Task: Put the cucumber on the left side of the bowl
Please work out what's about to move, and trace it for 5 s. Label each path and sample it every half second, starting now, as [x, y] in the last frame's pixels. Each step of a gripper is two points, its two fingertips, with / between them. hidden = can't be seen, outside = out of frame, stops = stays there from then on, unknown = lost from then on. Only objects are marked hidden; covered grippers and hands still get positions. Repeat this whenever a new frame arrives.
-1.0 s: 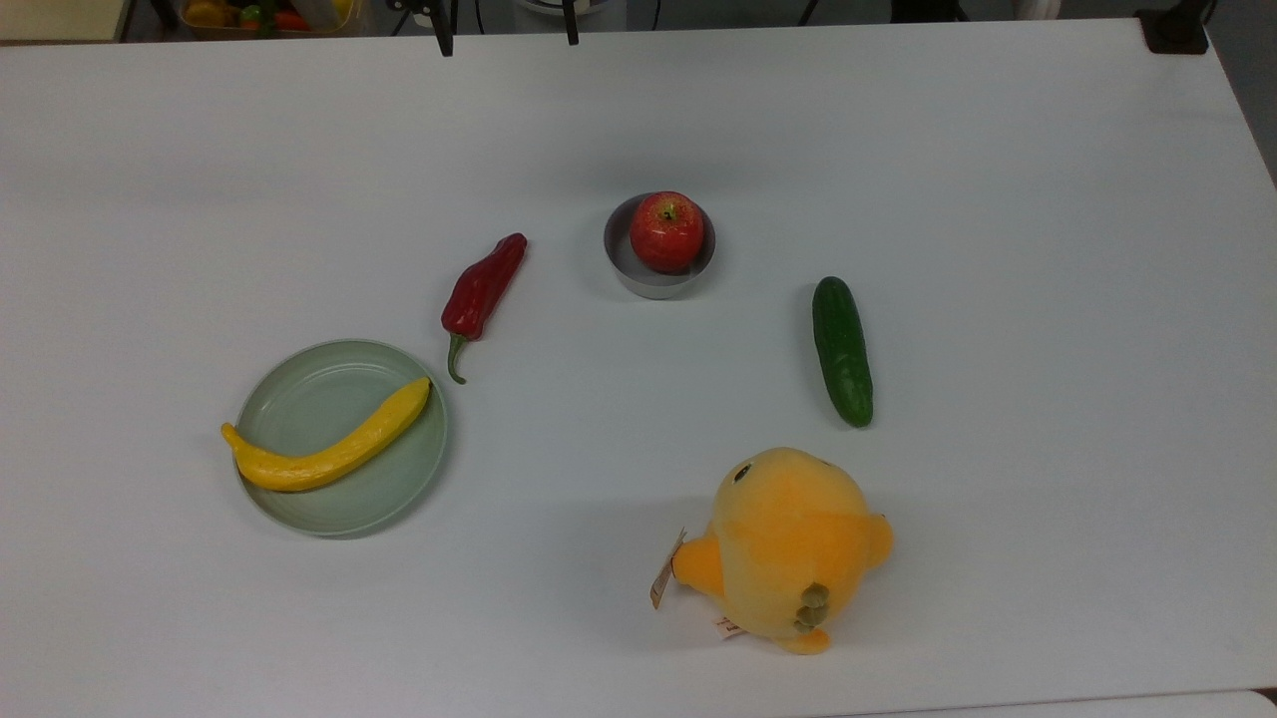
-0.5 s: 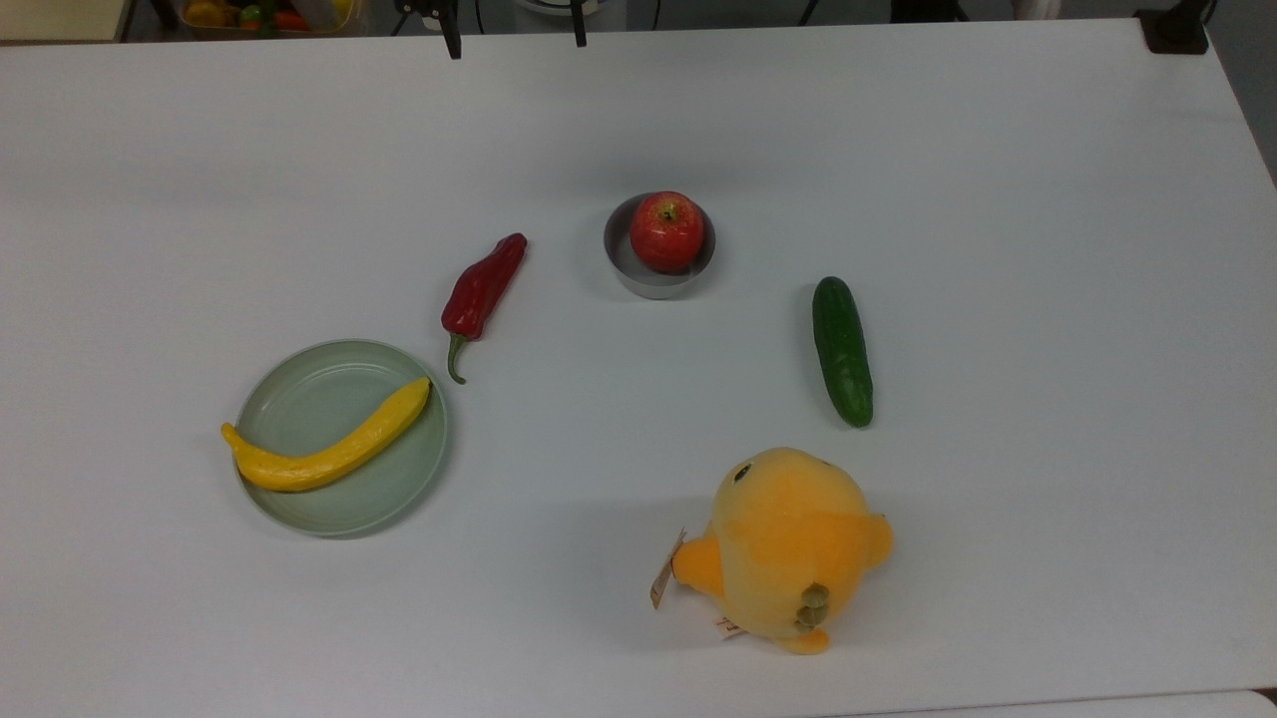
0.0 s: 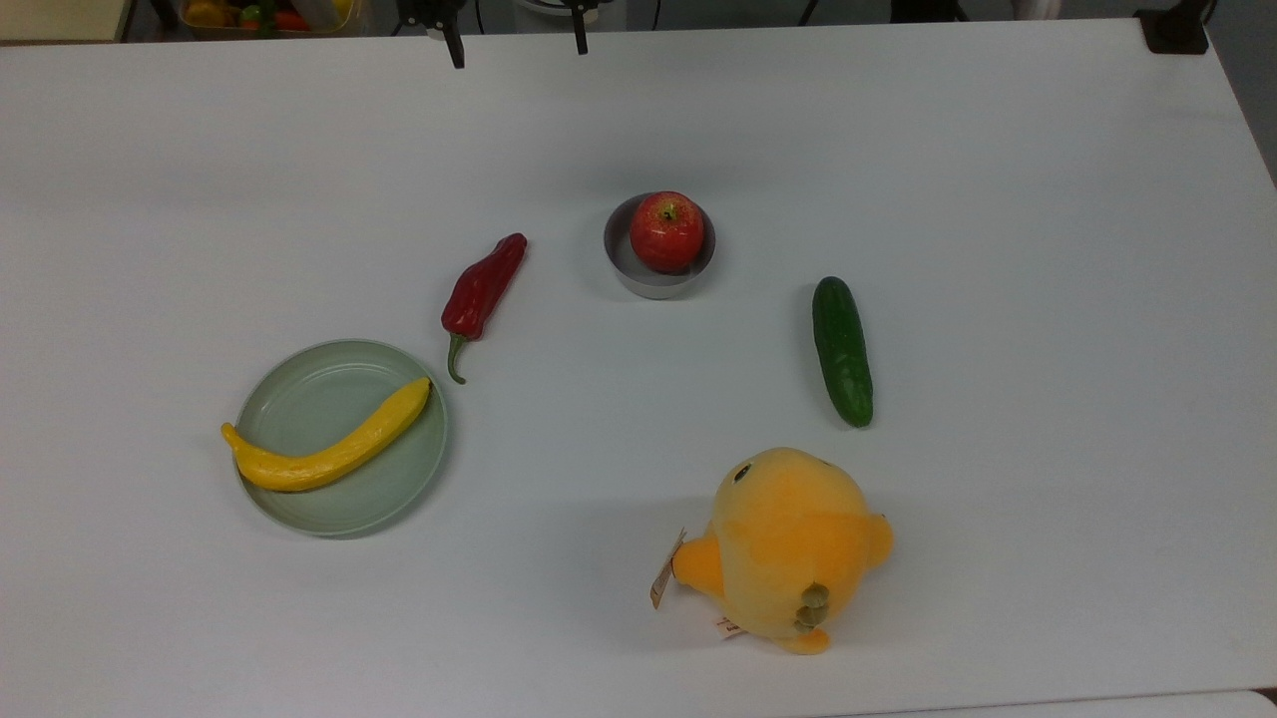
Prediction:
green cucumber: [842, 351] [842, 351] [842, 351] [842, 351] [842, 351] [842, 351] [845, 352] [831, 336] [776, 288] [747, 275] [739, 279]
gripper: [464, 62]/[576, 52] [492, 107]/[591, 68] [563, 126]/[658, 86] [691, 199]/[787, 178] [771, 265]/[863, 251] [799, 321]/[883, 313] [803, 341]/[876, 333] [818, 343]/[861, 339] [756, 265]/[797, 265] [726, 250]/[766, 251] [704, 246]/[780, 249]

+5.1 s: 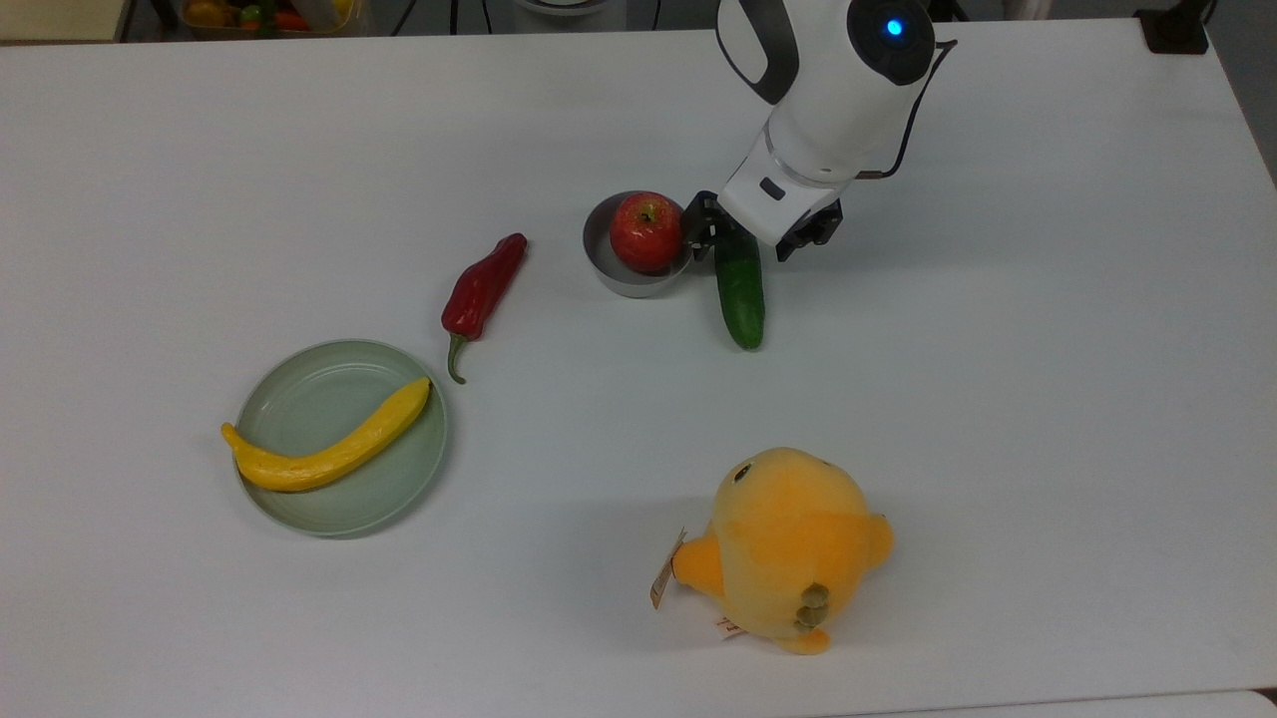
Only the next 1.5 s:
gripper: [704, 246]/[781, 249] [720, 225]/[807, 230] [677, 82]/[781, 97] outside

